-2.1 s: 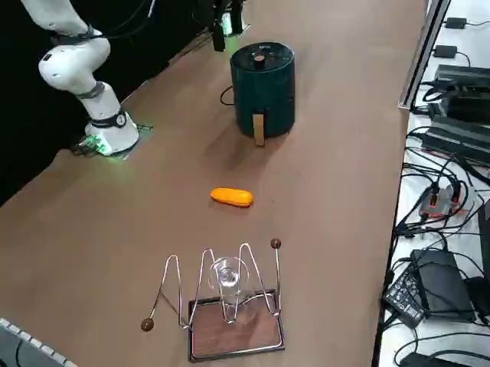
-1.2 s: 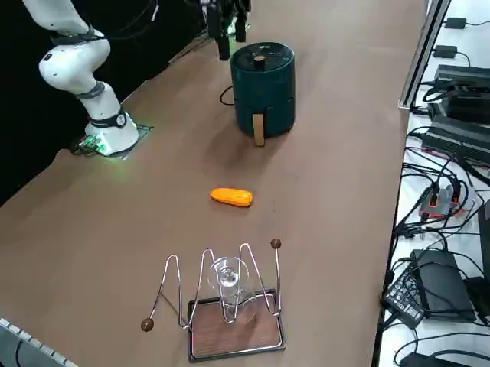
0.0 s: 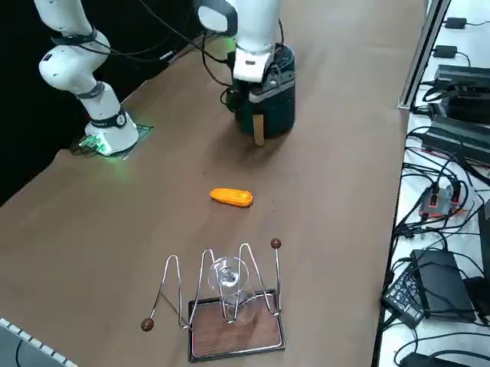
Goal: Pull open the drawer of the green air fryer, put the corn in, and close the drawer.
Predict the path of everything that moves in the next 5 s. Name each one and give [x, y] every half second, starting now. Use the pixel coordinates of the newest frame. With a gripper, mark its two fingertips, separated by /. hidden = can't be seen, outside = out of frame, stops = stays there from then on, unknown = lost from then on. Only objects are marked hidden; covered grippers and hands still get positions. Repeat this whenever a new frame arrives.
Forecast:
green air fryer drawer: [263, 117] [263, 117] [263, 117] [263, 117] [263, 117] [263, 117] [263, 119] [263, 120] [262, 125] [262, 132] [261, 137]
gripper: [241, 120]/[267, 107] [241, 119]/[269, 113] [240, 121]/[267, 120] [243, 116]/[270, 117] [246, 112]/[272, 115] [248, 114]/[274, 117] [252, 117]/[271, 119] [256, 120]/[269, 121] [254, 128]/[267, 129] [252, 138]/[266, 138] [252, 143]/[266, 144]

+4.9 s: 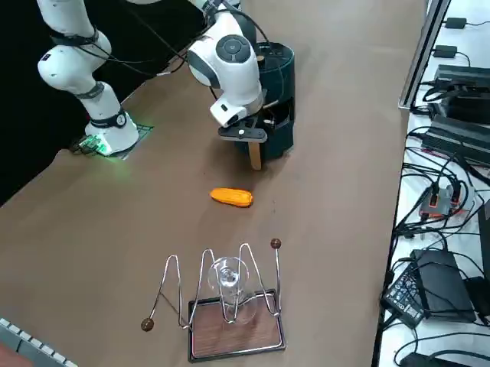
yellow corn cob: [231, 197] [231, 197] [231, 197] [231, 197] [231, 197] [231, 197] [231, 197] [232, 197] [234, 187] [244, 146] [249, 135]
gripper: [252, 142]/[266, 143] [249, 140]/[273, 141] [239, 139]/[269, 137] [225, 158]/[252, 146] [222, 178]/[242, 161] [226, 195]/[241, 175] [231, 207]/[245, 186] [234, 208]/[245, 190] [239, 203]/[246, 191] [250, 155]/[256, 142] [257, 133]/[264, 120]

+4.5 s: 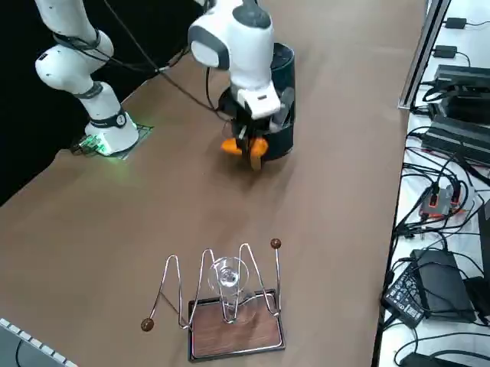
yellow corn cob: [244, 146] [249, 135] [254, 125] [259, 118] [264, 122] [265, 123] [266, 124] [266, 124] [266, 124] [266, 124] hidden
gripper: [250, 155]/[256, 142] [257, 133]/[264, 120] [262, 120]/[269, 108] [260, 124]/[271, 106] [251, 131]/[266, 110] [223, 164]/[248, 147] [225, 164]/[254, 156] [232, 155]/[261, 154] [239, 147]/[268, 149] [245, 147]/[273, 149] [247, 147]/[275, 149]

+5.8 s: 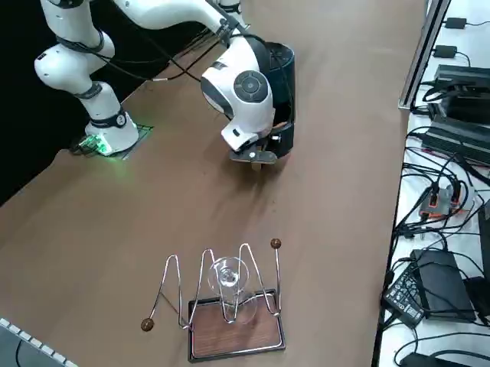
green air fryer drawer: [261, 137] [263, 136] [265, 127] [266, 123] [265, 122] stops
gripper: [252, 150]/[274, 152] [256, 152]/[269, 153] [259, 139]/[273, 139] [261, 131]/[275, 131] [260, 131]/[274, 130] [260, 131]/[273, 130] [261, 131]/[274, 130] [261, 128]/[274, 128] [262, 126]/[275, 125] stops

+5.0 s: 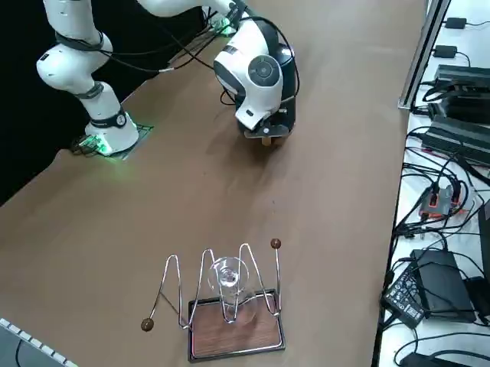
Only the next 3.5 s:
gripper: [263, 124]/[276, 123] [260, 120]/[281, 118] [258, 115]/[284, 112] [250, 108]/[278, 104] [249, 92]/[277, 80] [245, 92]/[266, 72] [244, 68]/[265, 49] [224, 39]/[246, 22]

